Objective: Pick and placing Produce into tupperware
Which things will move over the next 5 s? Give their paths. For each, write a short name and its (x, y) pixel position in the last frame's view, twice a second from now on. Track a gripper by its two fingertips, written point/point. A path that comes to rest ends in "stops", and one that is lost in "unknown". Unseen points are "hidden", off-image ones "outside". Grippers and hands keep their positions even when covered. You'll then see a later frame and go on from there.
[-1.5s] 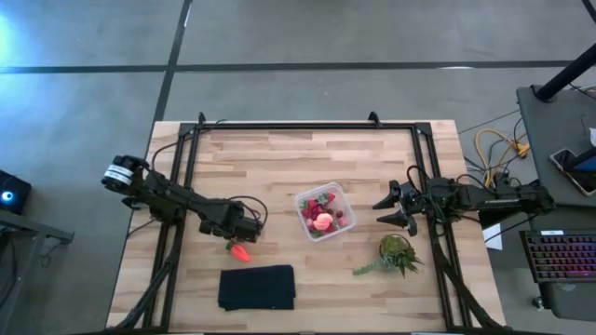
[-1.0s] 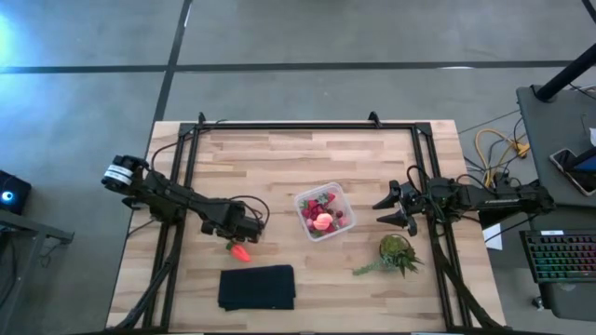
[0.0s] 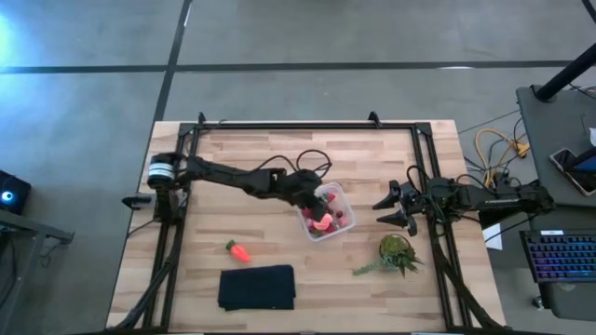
orange toy carrot: (238, 251) hidden hidden hidden hidden hidden hidden hidden hidden (317, 199) (316, 201)
robot's left gripper: (322, 202)/(327, 207) (271, 217)/(274, 231) (241, 244)/(238, 259) (240, 245)/(237, 260) (243, 246)/(240, 261) (242, 246)/(239, 261) (241, 247)/(239, 258) (269, 210)/(269, 220) (322, 179)/(323, 189) (319, 188)/(324, 200) (314, 172)/(321, 184)

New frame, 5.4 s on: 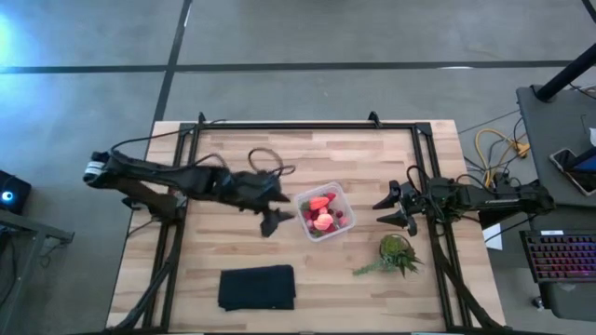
robot's left gripper: (291, 199)/(294, 213) (257, 200)/(255, 214) (239, 198)/(236, 212) (227, 194)/(223, 207) (236, 192)/(236, 204) (239, 193)/(241, 205) stops

